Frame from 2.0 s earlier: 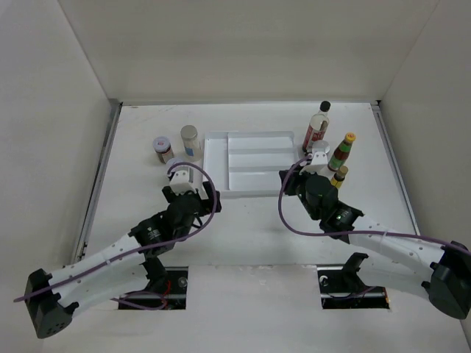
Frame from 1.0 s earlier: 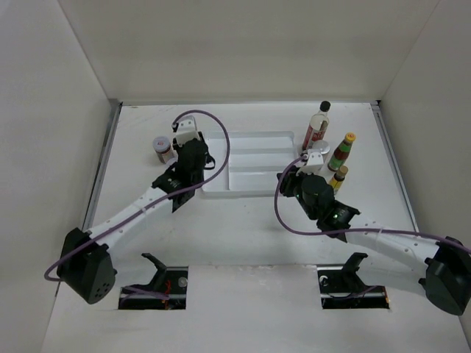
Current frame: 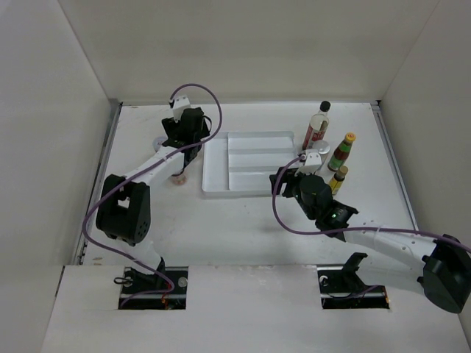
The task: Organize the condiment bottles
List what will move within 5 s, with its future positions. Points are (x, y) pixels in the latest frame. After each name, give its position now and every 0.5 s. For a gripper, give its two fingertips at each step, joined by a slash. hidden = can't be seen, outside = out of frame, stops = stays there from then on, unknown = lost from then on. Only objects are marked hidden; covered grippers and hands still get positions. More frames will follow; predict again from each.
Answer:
tall silver-lidded shaker: (317, 157) (317, 157) (317, 157) (317, 157) (317, 157) (317, 157) (317, 157) (317, 154) (243, 149) (216, 155) (216, 152)
robot's left gripper: (178, 134)/(198, 128) (181, 131)/(196, 126) (201, 122)/(216, 119) (206, 130)/(224, 126) (209, 130)/(236, 126) (219, 182)/(244, 185) (212, 183)/(236, 185) (203, 178)/(227, 178) (174, 176)/(195, 167) (158, 186)/(176, 172) (162, 191)/(180, 177)
robot's right gripper: (270, 175)/(289, 173) (269, 177)/(289, 174) (269, 176)/(290, 173) (269, 174)/(292, 172) (287, 158)/(312, 161) (312, 145)/(337, 153) (310, 141)/(333, 148) (313, 141)/(331, 146) (243, 136)/(262, 135) (206, 151)/(222, 146) (204, 144)/(227, 138)

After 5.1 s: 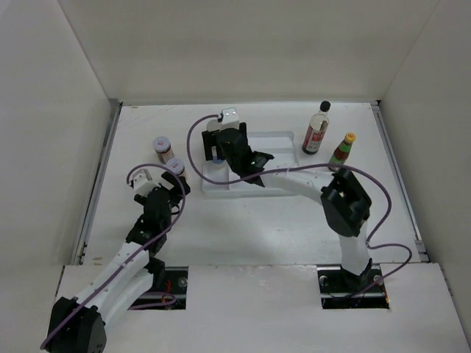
small yellow-label bottle: hidden hidden (336, 181) (326, 178) (276, 170) (219, 165) hidden (215, 172) stops
robot's left gripper: (163, 191)/(182, 177) (182, 186)/(202, 178) (185, 182)/(206, 175) (184, 182)/(204, 175) (168, 184)/(188, 174) (157, 190)/(176, 176) (159, 192)/(178, 178) (161, 181)/(182, 167) (166, 175)/(184, 165) (165, 171)/(184, 160) (163, 168)/(178, 160)
robot's right gripper: (208, 144)/(232, 138) (334, 124)/(361, 135) (336, 165)/(358, 175) (338, 170)/(346, 173) (267, 152)/(277, 152) (211, 159)/(219, 156) (204, 163)/(221, 158) (229, 151)/(256, 147) (248, 168)/(274, 163) (251, 164)/(277, 160) (258, 165)/(284, 161)

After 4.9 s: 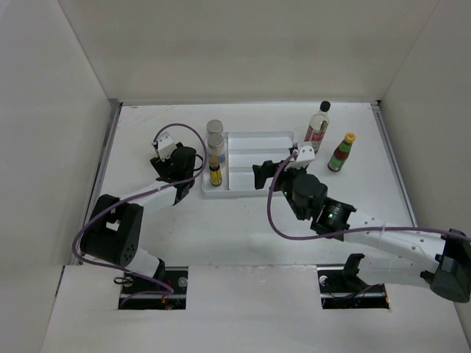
short white-lidded jar: hidden (169, 151) hidden hidden hidden (250, 176) (250, 176) (250, 176) hidden hidden hidden
robot's left gripper: (165, 166)/(179, 158) (152, 152)/(167, 141) (237, 159)/(255, 159) (242, 166)/(258, 167) (239, 163)/(264, 163) (172, 115)/(199, 102) (151, 149)/(172, 136) (154, 148)/(166, 140) (160, 123)/(175, 113) (265, 141)/(283, 141) (279, 157)/(295, 160)
robot's right gripper: (254, 164)/(281, 160) (277, 155)/(302, 155) (302, 148)/(326, 153) (305, 148)/(328, 154) (306, 148)/(329, 154) (305, 148)/(328, 155) (303, 150)/(326, 156) (302, 150)/(326, 156) (308, 149)/(331, 155) (329, 146)/(350, 157) (335, 147)/(355, 159)

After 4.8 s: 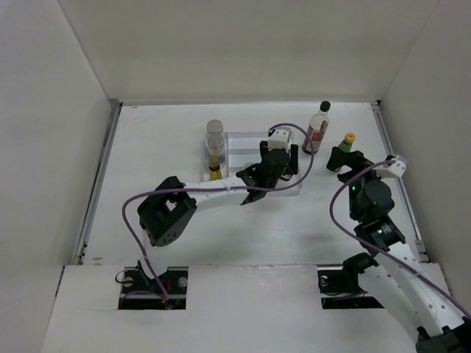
clear black-capped bottle with red label: (316, 130) (316, 130) (316, 130) (316, 130) (317, 130) (317, 129) (295, 123) (261, 130) (245, 138) (242, 141) (241, 143)
robot's left gripper: (278, 154)/(295, 157) (278, 162)/(294, 165) (274, 155)/(300, 160) (218, 156)/(244, 159) (175, 182)/(200, 177) (178, 184)/(204, 179) (177, 183)/(203, 179) (173, 185)/(199, 179) stops
robot's right gripper: (335, 147)/(355, 159) (334, 148)/(354, 159) (332, 145)/(346, 151) (328, 106)/(352, 117) (313, 110)/(335, 118) (321, 108)/(330, 111) (307, 95)/(317, 96) (249, 110)/(259, 109) (244, 114)/(254, 113) (238, 120)/(250, 120) (266, 110)/(294, 112)

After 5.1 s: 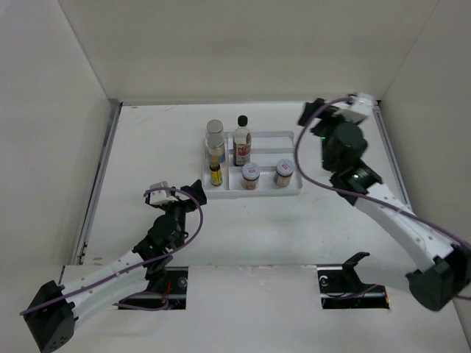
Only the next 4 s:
green-label sauce bottle with yellow cap: hidden (341, 153) (341, 153) hidden (288, 144) hidden hidden hidden (287, 148)
robot's left gripper: (174, 186)/(198, 179) (172, 186)/(197, 178) (173, 186)/(198, 179) (173, 187)/(198, 179) (172, 186)/(196, 179) (172, 187)/(196, 179) (172, 188)/(197, 180) (157, 189)/(179, 173) (160, 198)/(180, 182)
robot's right gripper: (307, 103)/(335, 111) (340, 133)/(365, 144) (342, 141)/(353, 145) (325, 131)/(337, 133) (288, 132)/(299, 132) (285, 139)/(296, 140) (283, 124)/(309, 128) (341, 143)/(360, 159) (341, 153)/(357, 171)

